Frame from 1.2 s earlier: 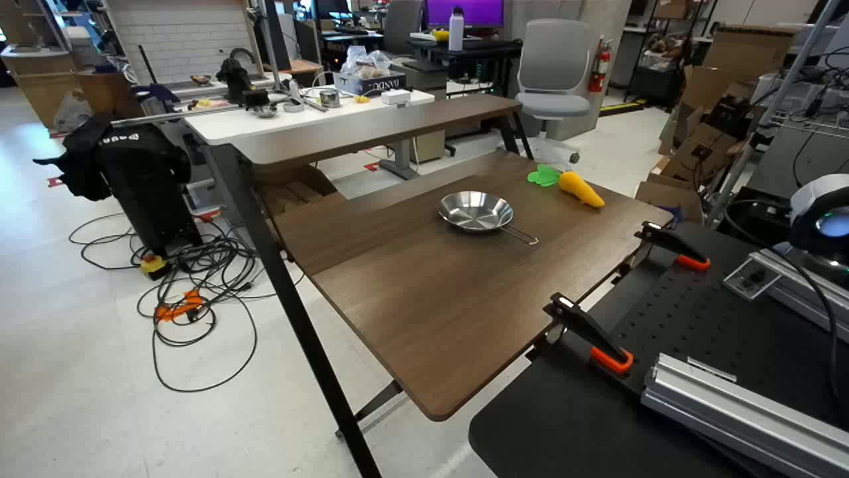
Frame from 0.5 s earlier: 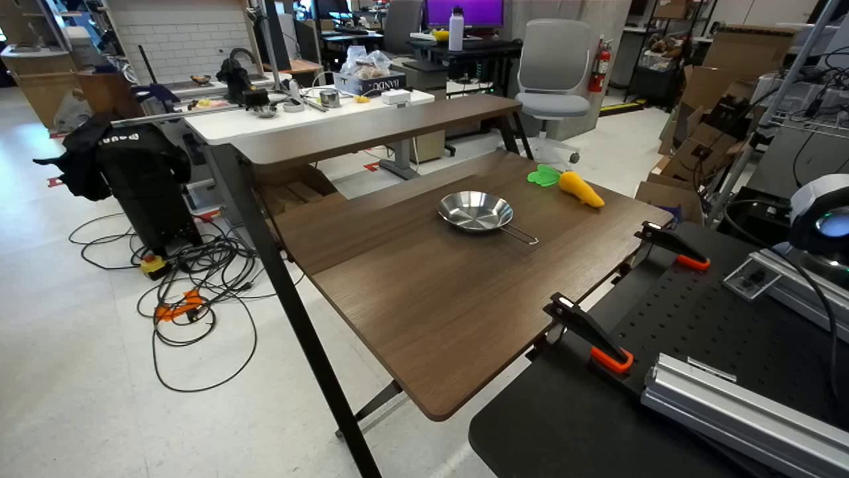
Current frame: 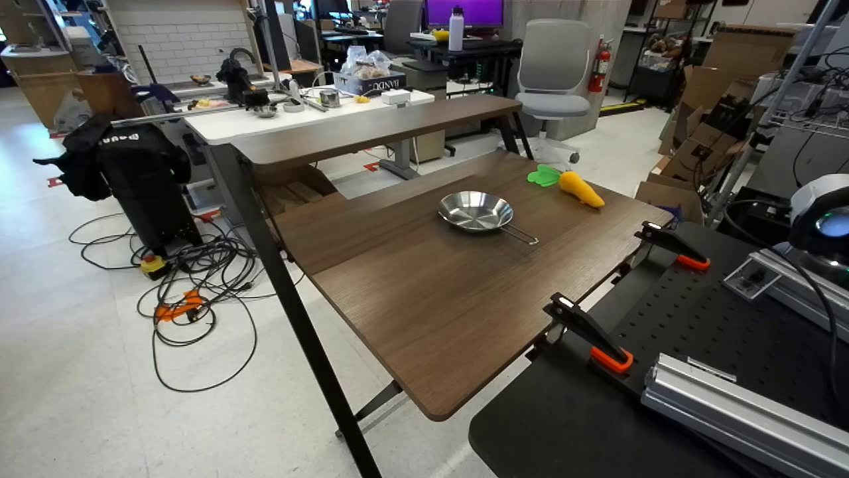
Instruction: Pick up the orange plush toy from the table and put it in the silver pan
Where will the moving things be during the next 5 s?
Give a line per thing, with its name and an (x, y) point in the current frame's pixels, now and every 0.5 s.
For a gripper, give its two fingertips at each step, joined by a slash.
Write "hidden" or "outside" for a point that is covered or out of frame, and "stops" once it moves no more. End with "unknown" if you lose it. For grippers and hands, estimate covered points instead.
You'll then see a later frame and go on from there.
orange plush carrot with green leaves: (568, 186) (568, 186) (568, 186) (568, 186) (568, 186) (568, 186) (568, 186) (565, 185) (551, 181) (526, 171) (504, 169)
gripper: (734, 4)/(700, 4) (691, 62)/(655, 69) (664, 120)/(627, 129) (629, 146)/(594, 156) (601, 158)/(568, 169) (592, 170)/(560, 181) (590, 180)/(560, 192) (582, 189)/(567, 196) (562, 186)/(558, 187) (538, 177)/(534, 178) (512, 175)/(509, 177)

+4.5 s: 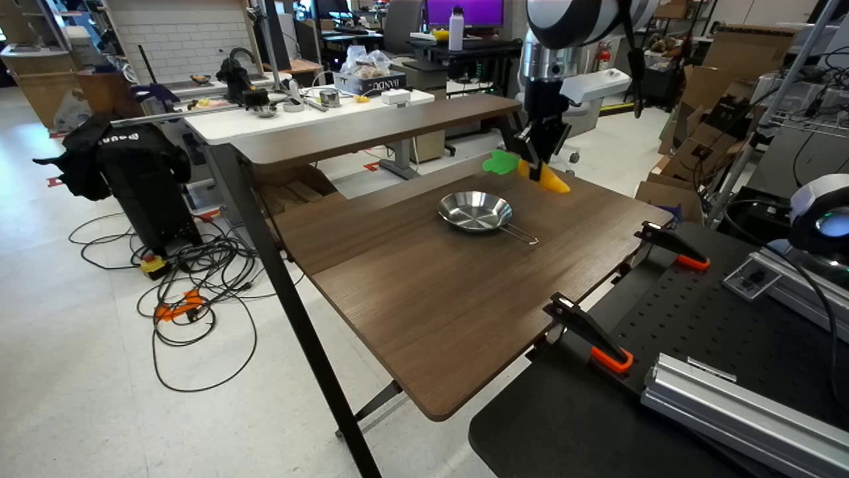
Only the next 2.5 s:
orange plush carrot with green leaves: (528, 171) (505, 169) (492, 176) (485, 196) (483, 203) (483, 203)
gripper: (540, 177)/(536, 179) (513, 175)/(510, 176) (504, 182)/(501, 184) (501, 192)/(487, 200) (505, 179)/(478, 193) (513, 156)/(486, 170)

